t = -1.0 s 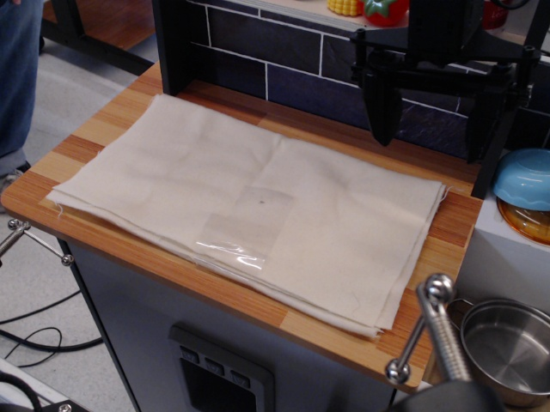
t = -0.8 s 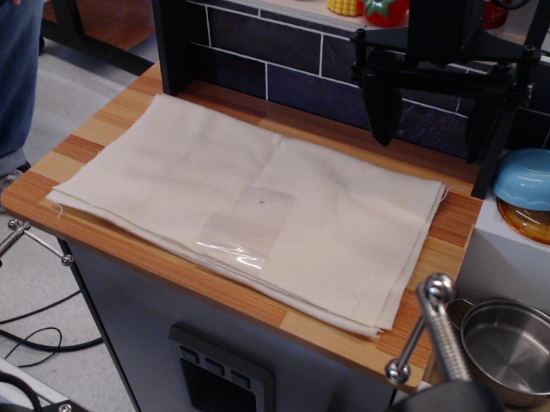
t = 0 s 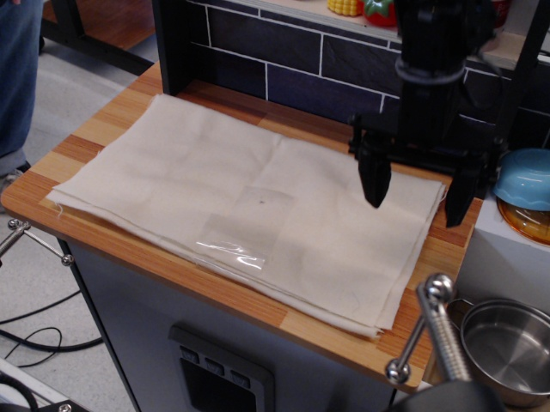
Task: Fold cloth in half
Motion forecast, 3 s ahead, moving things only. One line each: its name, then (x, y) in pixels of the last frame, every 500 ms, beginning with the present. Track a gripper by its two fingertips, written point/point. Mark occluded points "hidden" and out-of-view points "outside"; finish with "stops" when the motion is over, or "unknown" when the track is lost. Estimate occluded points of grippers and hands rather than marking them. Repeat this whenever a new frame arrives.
cream cloth: (255, 209) (255, 209) (255, 209) (251, 212) (255, 207) (203, 161) (150, 116)
black robot gripper: (376, 207)/(450, 227) (370, 227)/(437, 248) (366, 240)/(429, 263) (367, 240)/(404, 254) (367, 197)/(391, 207) (260, 116)/(280, 119) (153, 35)/(169, 32)

